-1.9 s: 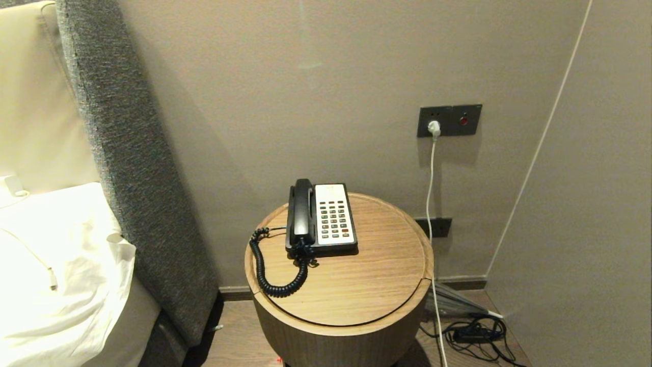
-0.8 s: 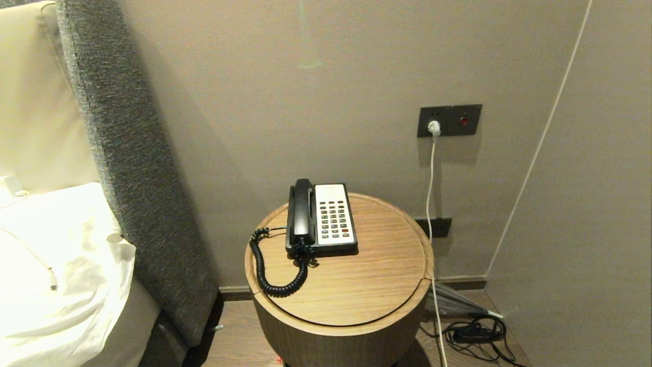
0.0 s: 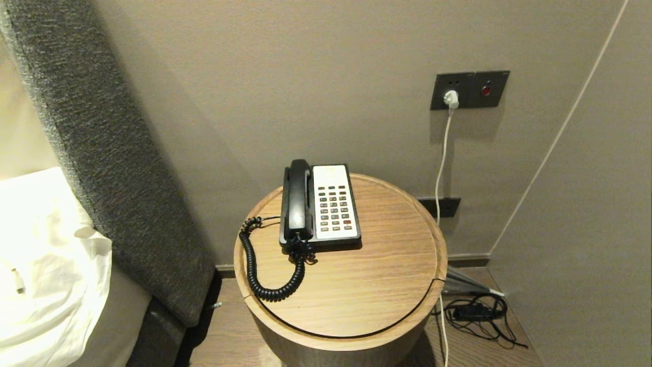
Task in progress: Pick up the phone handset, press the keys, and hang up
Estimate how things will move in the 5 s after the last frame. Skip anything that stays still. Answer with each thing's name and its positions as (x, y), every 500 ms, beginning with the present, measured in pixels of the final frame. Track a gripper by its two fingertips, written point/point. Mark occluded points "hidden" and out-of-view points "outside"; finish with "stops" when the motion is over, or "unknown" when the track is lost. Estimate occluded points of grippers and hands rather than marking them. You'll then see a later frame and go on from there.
black phone handset: (298, 200) (295, 191) (291, 187) stops
robot's left gripper: outside outside outside outside outside (3, 24)/(6, 24) (229, 152)/(231, 152) (244, 170)/(265, 174) (256, 161)/(306, 171) (256, 175)/(314, 181) (257, 176)/(316, 176)

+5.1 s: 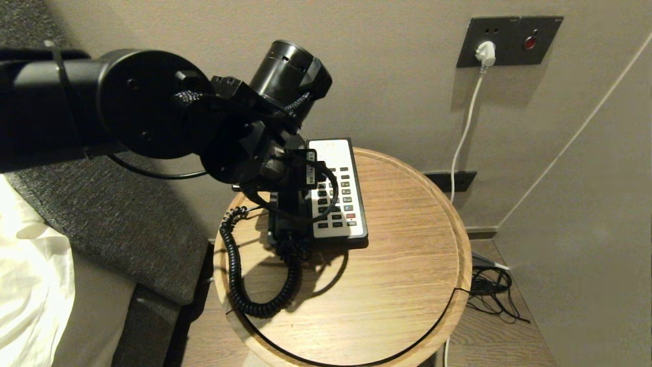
black phone handset: (291, 187) (291, 186) (288, 186) (277, 161) (258, 142) (184, 159) (111, 177) (75, 171) (78, 186) (72, 174) (83, 169)
robot's left gripper: (258, 177)/(318, 176) (267, 181)/(313, 180) (276, 181)/(298, 180) (271, 169)/(294, 165) (248, 127)/(274, 111) (164, 151)/(176, 118) (132, 189)/(122, 152) (107, 159)/(89, 116) (108, 181)/(84, 137) (102, 169)/(76, 124) (111, 165)/(91, 123)
robot's right gripper: outside outside outside outside outside outside outside outside outside outside (451, 138)/(452, 138)

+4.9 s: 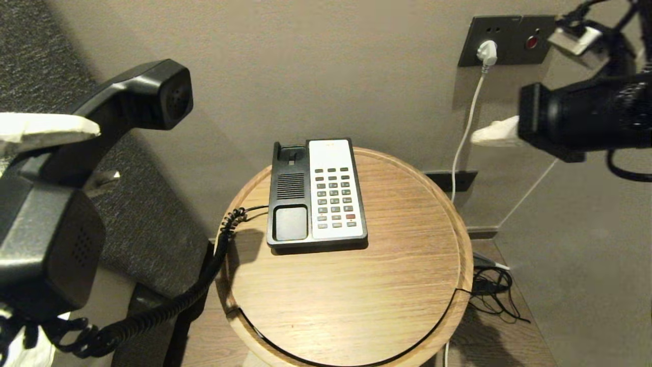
black phone handset: (81, 168) (93, 174) (98, 177) (102, 177) (104, 179) (106, 181) (107, 182) (110, 184) stops
robot's left gripper: (110, 167)/(90, 125) (122, 174)/(104, 134) (126, 177)/(110, 139) (130, 176)/(114, 140) (132, 178)/(117, 142) (134, 181)/(120, 145) (135, 182)/(122, 146) (136, 182)/(123, 147) (137, 184)/(125, 149) stops
robot's right gripper: (473, 139)/(474, 140) (382, 149)/(383, 150) (348, 181)/(349, 182) (343, 186)/(344, 187) (348, 181)/(349, 182) (346, 179)/(347, 179) (346, 186)/(347, 186) (347, 183)/(348, 183) (341, 182)/(342, 183) (340, 186)/(341, 186) (347, 186)/(348, 187)

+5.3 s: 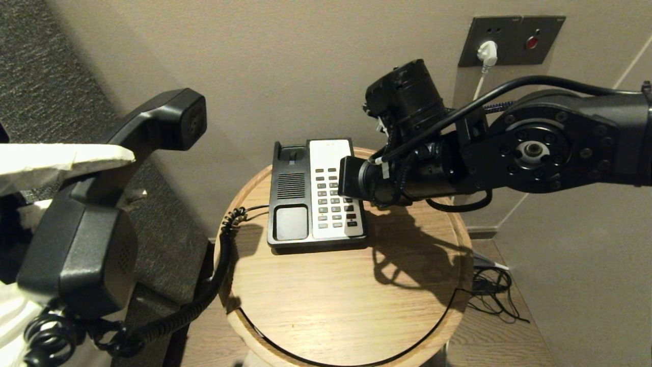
black phone handset: (113, 189) (115, 191) (119, 194) (121, 195) (124, 196) (125, 198) (127, 199) (128, 201) (128, 203) stops
robot's left gripper: (140, 187)/(128, 153) (140, 189)/(129, 155) (144, 193)/(133, 160) (146, 193)/(135, 161) (149, 194)/(139, 162) (150, 196)/(140, 165) (151, 198)/(142, 167) (152, 199)/(143, 169) (153, 202)/(144, 172) (152, 203)/(144, 173) (152, 207)/(143, 178)
robot's right gripper: (348, 189)/(349, 189) (350, 195)/(352, 195) (353, 193)/(355, 194) (349, 202)/(351, 202) (352, 210)/(354, 210) (355, 213)/(357, 213) (355, 219)/(356, 219) (352, 221)/(353, 221) (352, 222)/(353, 222) (352, 219)/(353, 219) (365, 199)/(367, 199)

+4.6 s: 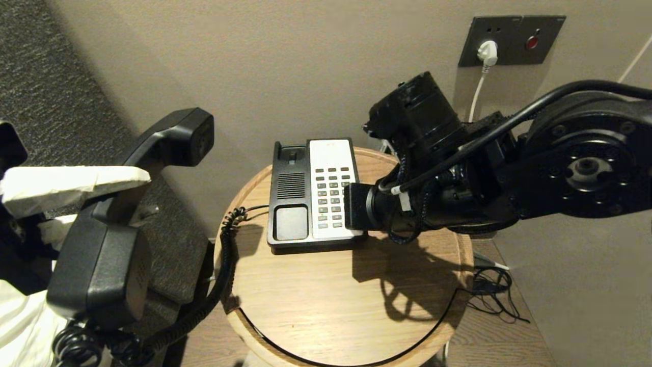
black phone handset: (128, 205) (130, 210) (168, 250) (220, 189) (250, 174) (268, 181) (283, 186) (287, 186) stops
robot's left gripper: (152, 203)/(143, 174) (151, 203)/(142, 174) (179, 236)/(185, 229) (219, 173)/(240, 169) (241, 167)/(265, 162) (263, 175)/(287, 171) (270, 184)/(294, 180) (274, 182)/(297, 180) stops
robot's right gripper: (352, 216)/(354, 216) (372, 192)/(374, 192) (470, 163)/(471, 163) (537, 161)/(538, 162) (540, 178)/(542, 178) (546, 192)/(547, 193) (551, 198)/(552, 198) (555, 204)/(556, 205) (560, 214)/(561, 215) (566, 221)/(568, 222) (569, 230)/(571, 230)

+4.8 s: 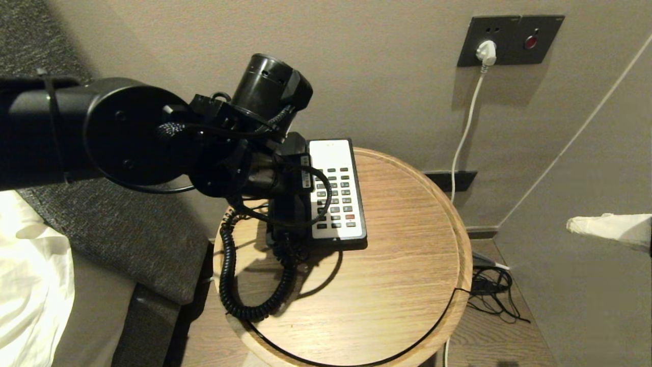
robot's left gripper: (278, 184)/(300, 181) (273, 176)/(296, 173) (277, 179)/(299, 176) (280, 182)/(302, 179) (268, 181)/(312, 175) (256, 175)/(279, 170) (206, 250)/(209, 249) (166, 274)/(168, 273) (167, 276)/(169, 275) (169, 284)/(171, 282) (171, 287)/(173, 286)
robot's right gripper: (568, 224)/(570, 224) (571, 234)/(572, 235) (572, 233)/(574, 234) (572, 234)/(574, 234) (573, 234)/(574, 235) (561, 232)/(562, 232) (491, 208)/(493, 208) (398, 204)/(399, 205) (365, 208)/(367, 208) (358, 210)/(359, 210) (356, 215)/(358, 215)

